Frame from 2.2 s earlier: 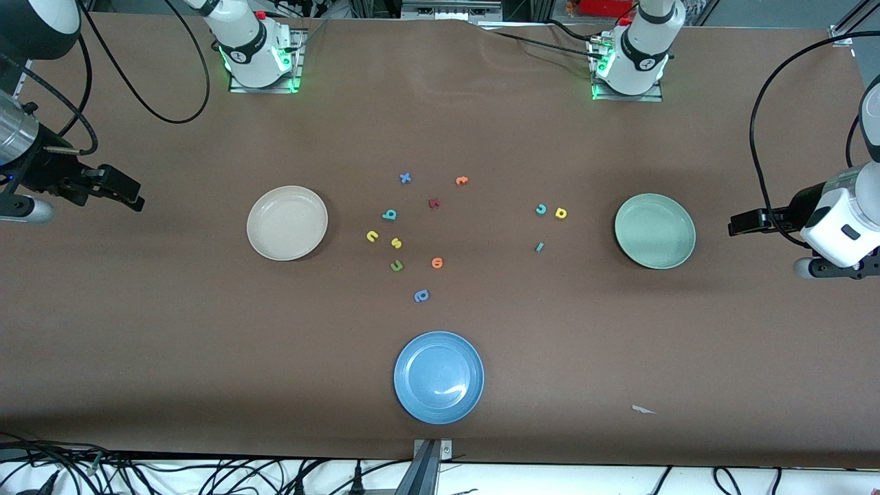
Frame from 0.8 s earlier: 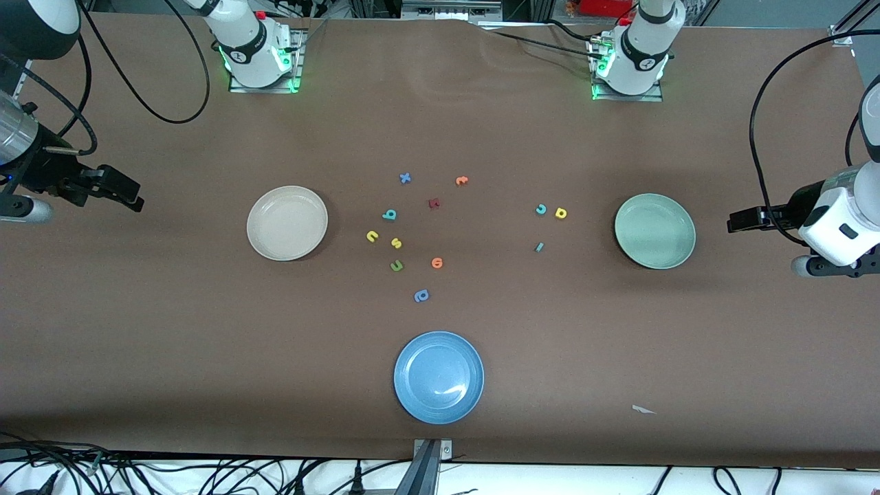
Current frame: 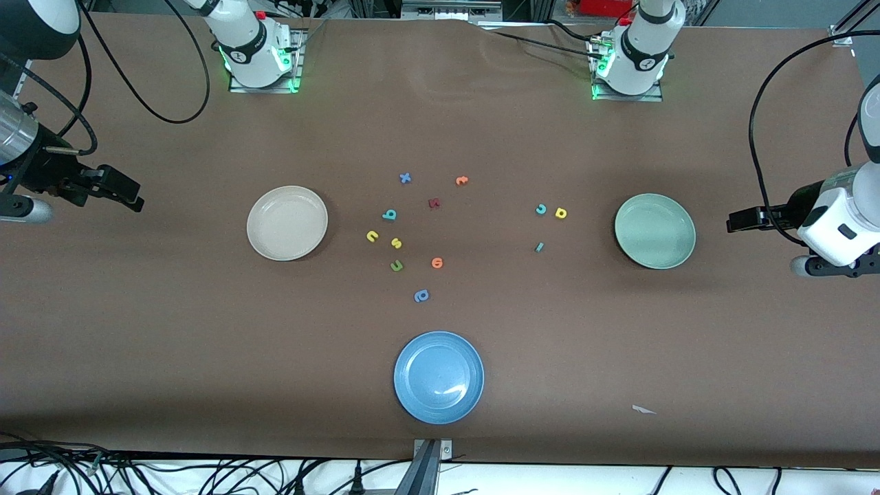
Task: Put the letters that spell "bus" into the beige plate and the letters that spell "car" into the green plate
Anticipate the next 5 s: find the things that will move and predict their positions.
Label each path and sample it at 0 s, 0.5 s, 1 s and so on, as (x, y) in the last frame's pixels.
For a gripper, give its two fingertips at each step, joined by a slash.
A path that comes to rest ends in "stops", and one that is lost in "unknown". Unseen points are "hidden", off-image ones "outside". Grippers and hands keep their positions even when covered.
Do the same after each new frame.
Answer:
robot's left gripper: (729, 226)/(779, 224) (729, 226)/(779, 224) (729, 226)/(779, 224) (729, 226)/(779, 224) (729, 226)/(779, 224) (729, 226)/(779, 224) (729, 226)/(779, 224) (697, 226)/(745, 222) (623, 240)/(666, 232) (574, 236)/(610, 228) (555, 221)/(588, 214)
robot's right gripper: (88, 202)/(141, 208) (88, 202)/(141, 208) (88, 202)/(141, 208) (90, 199)/(143, 203) (90, 199)/(143, 203) (90, 199)/(143, 202) (91, 199)/(144, 202) (142, 192)/(194, 196) (238, 197)/(285, 204) (319, 222)/(354, 236) (361, 217)/(385, 234)

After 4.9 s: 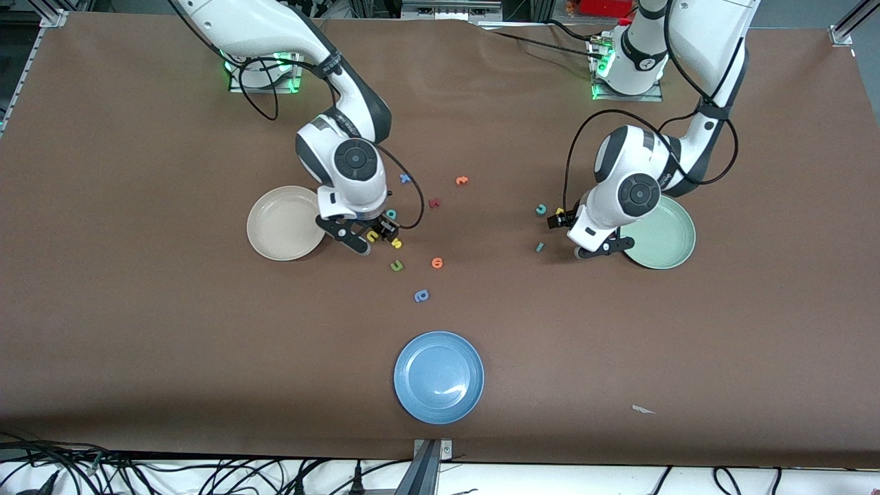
teal letter b: (389, 214) hidden hidden hidden hidden hidden hidden hidden hidden hidden (286, 226)
robot's left gripper: (555, 223)/(588, 216) (557, 218)/(588, 211) (553, 219)/(581, 212) (550, 218)/(574, 212) (550, 217)/(572, 211) (548, 214)/(569, 208) (554, 211)/(562, 209) (552, 212)/(564, 209) (557, 217)/(570, 212) stops
robot's right gripper: (356, 219)/(381, 236) (373, 211)/(391, 229) (381, 206)/(395, 224) (382, 206)/(393, 221) (385, 210)/(391, 219) (381, 208)/(388, 217) (313, 215)/(322, 223) (274, 215)/(285, 224) (278, 208)/(305, 228) (332, 216)/(350, 226) (362, 224)/(376, 235)

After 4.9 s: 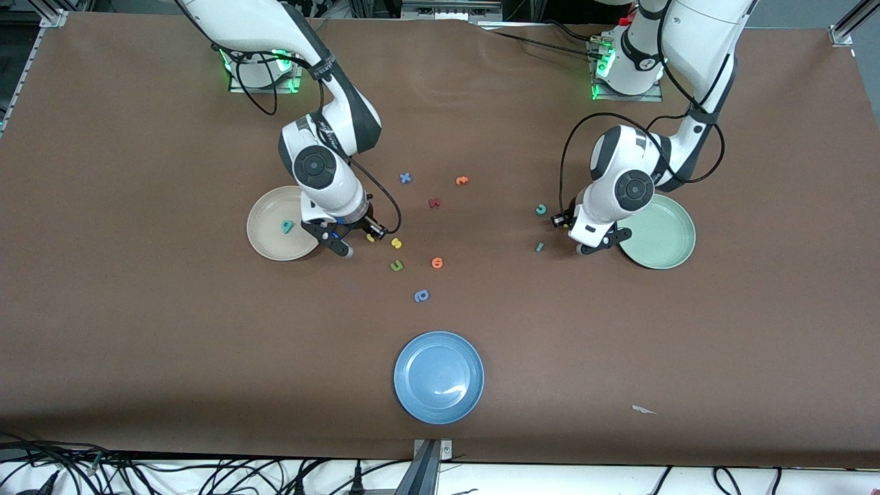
yellow letter u: (371, 235) hidden hidden hidden hidden hidden (283, 243) stops
robot's left gripper: (560, 220)/(569, 216) (561, 224)/(570, 221) (631, 224)/(642, 221) (669, 221)/(679, 219) (660, 227)/(678, 223) (612, 239)/(647, 229) (550, 245)/(581, 230) (527, 221)/(557, 207) (528, 219)/(553, 203) (523, 216)/(546, 200) (525, 212)/(543, 200)
robot's right gripper: (360, 223)/(374, 234) (361, 230)/(377, 241) (362, 232)/(377, 243) (364, 233)/(374, 242) (355, 234)/(363, 239) (280, 231)/(290, 236) (270, 223)/(300, 238) (333, 225)/(366, 237) (381, 232)/(400, 240) stops

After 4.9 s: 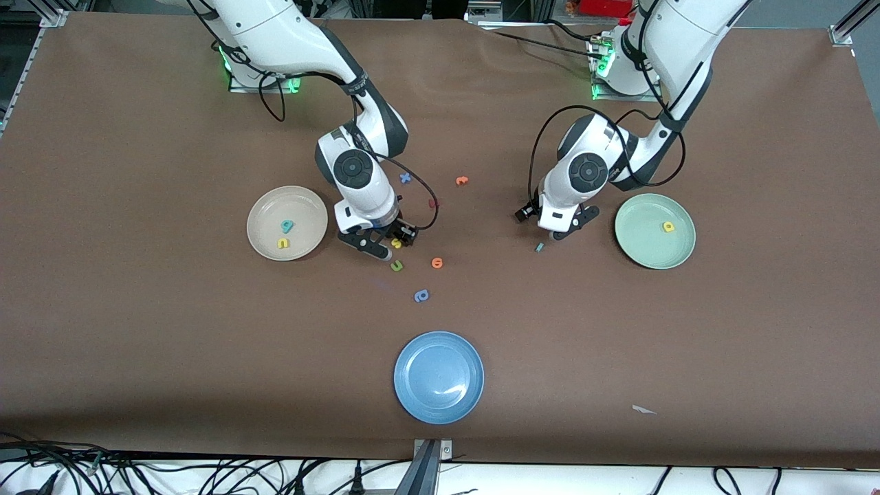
yellow letter s: (396, 243) (396, 243) (396, 243) (395, 243) (392, 244) (344, 239) (305, 230) (297, 228) stops
robot's left gripper: (524, 213)/(545, 199) (531, 208)/(539, 203) (531, 208)/(539, 203) (533, 211)/(539, 207) (534, 214)/(543, 208) (533, 217)/(545, 208) (532, 217)/(544, 209) (532, 217)/(543, 209) (533, 216)/(541, 211) (551, 227)/(560, 221) (634, 234)/(643, 229)
robot's right gripper: (386, 233)/(403, 241) (385, 234)/(402, 242) (383, 236)/(400, 243) (387, 238)/(396, 243) (386, 239)/(395, 243) (344, 237)/(354, 240) (285, 217)/(297, 220) (260, 207)/(296, 214) (201, 173)/(245, 172) (98, 157)/(154, 154) (86, 199)/(144, 199)

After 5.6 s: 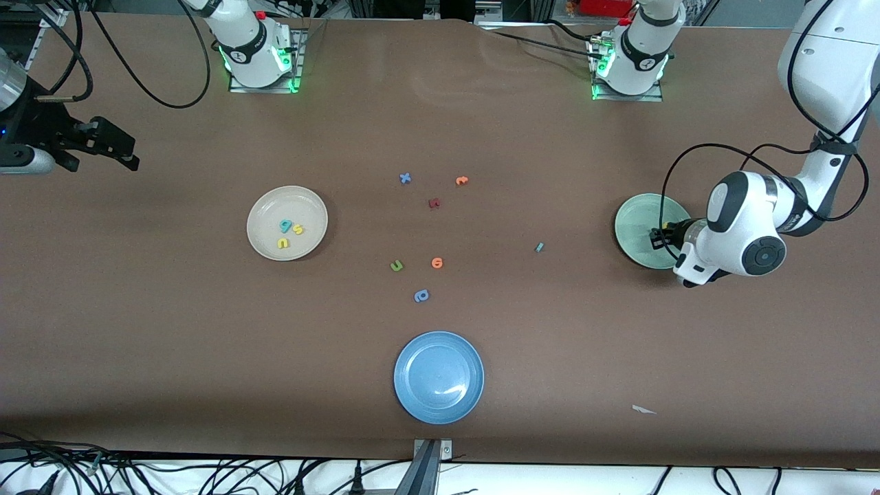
robot's left gripper: (654, 231)/(668, 226) (626, 243)/(656, 230) (559, 249)/(590, 231) (529, 250)/(559, 236) (525, 249)/(553, 238) (528, 248)/(542, 243) (529, 249)/(542, 245) (533, 248)/(538, 246) (534, 249)/(538, 247) (583, 244)/(587, 242) (656, 226)/(660, 225)

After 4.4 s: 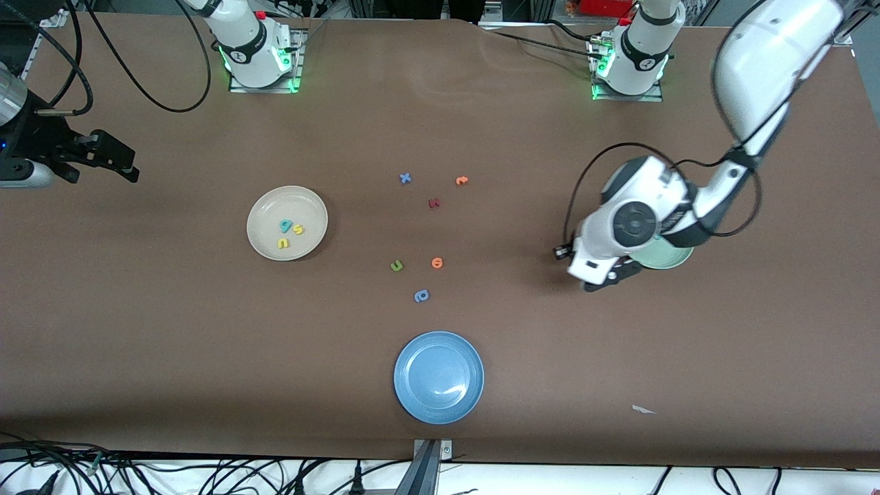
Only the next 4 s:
robot's left gripper: (567, 248)/(571, 246) (654, 229)/(658, 228) (644, 222)/(652, 220) (653, 242)/(685, 230) (706, 239)/(749, 222) (734, 230)/(785, 219) (730, 231)/(780, 220) (743, 236)/(789, 224) (736, 217)/(781, 209)

